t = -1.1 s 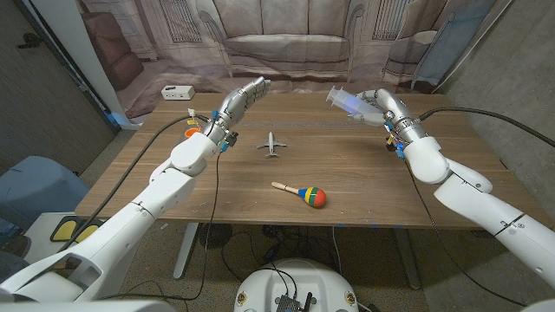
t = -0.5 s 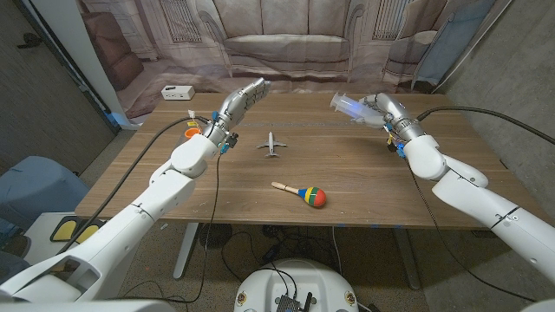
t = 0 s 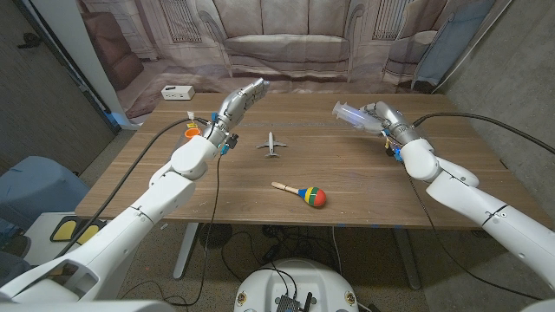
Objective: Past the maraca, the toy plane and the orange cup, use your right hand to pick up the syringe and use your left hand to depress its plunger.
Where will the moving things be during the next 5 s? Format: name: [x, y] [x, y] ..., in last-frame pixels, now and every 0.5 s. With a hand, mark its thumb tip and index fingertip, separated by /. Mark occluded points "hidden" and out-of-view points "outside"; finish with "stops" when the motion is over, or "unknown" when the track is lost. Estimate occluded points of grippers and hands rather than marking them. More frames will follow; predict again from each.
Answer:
large clear plastic syringe: [358, 118] [358, 125] [357, 133] [356, 140] stops
right robot hand: [356, 127]/[361, 109] [355, 134]/[360, 117] [354, 142]/[359, 125] [353, 149]/[358, 133] [354, 152]/[358, 135] [355, 152]/[358, 135] [356, 149]/[359, 133] [357, 145]/[359, 130] [355, 137]/[362, 125] [354, 126]/[365, 117] [357, 115]/[366, 108]

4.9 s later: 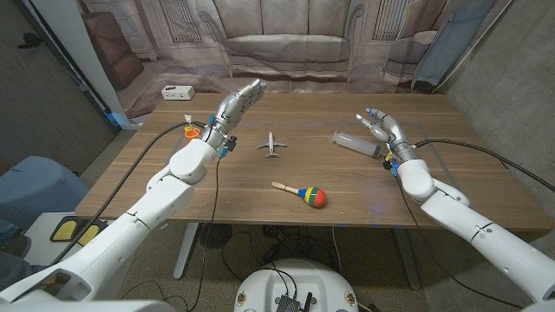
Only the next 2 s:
left robot hand: [258, 80]/[265, 83] [251, 83]/[259, 88] [244, 86]/[253, 93] [234, 89]/[245, 97] [230, 91]/[242, 99]
right robot hand: [357, 116]/[367, 109] [358, 109]/[364, 104] [359, 103]/[360, 99] [365, 97]/[354, 103] [367, 98]/[352, 105]

